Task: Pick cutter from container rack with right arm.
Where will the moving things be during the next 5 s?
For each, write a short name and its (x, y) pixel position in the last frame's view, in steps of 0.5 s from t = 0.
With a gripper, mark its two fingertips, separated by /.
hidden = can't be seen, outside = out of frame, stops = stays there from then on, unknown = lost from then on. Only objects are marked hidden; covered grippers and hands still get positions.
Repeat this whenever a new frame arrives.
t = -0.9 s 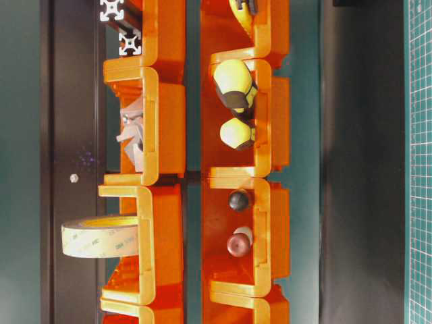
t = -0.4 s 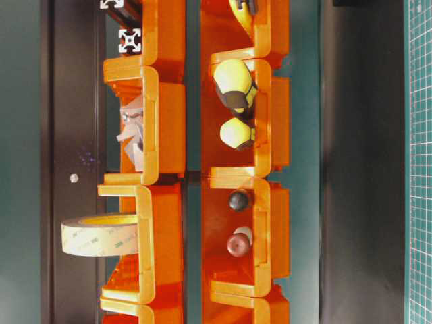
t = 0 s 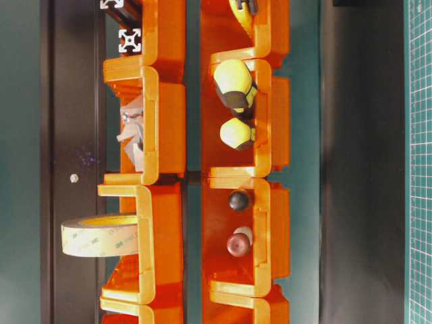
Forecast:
yellow utility cutter: (244, 12) (244, 12) (244, 12) (244, 12) (244, 12) (244, 12) (242, 12) (234, 13) (203, 17) (150, 19) (159, 30)
right gripper: outside outside outside outside outside outside (218, 6)/(271, 0) (211, 6)/(249, 0) (208, 5)/(236, 0) outside outside

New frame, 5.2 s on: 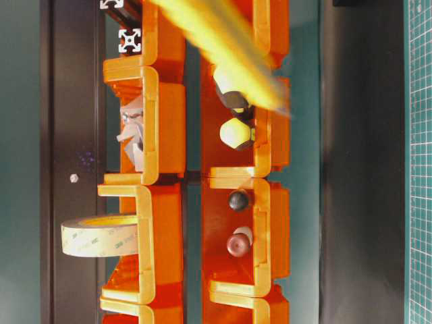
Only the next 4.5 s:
yellow utility cutter: (221, 49) (382, 112) hidden hidden hidden hidden hidden hidden hidden hidden
right gripper: outside (390, 164)/(431, 145) (403, 175)/(431, 153) (424, 192)/(431, 167) (431, 185)/(431, 152) (431, 159)/(431, 124) (325, 101)/(408, 65) (255, 24)/(329, 11) outside outside

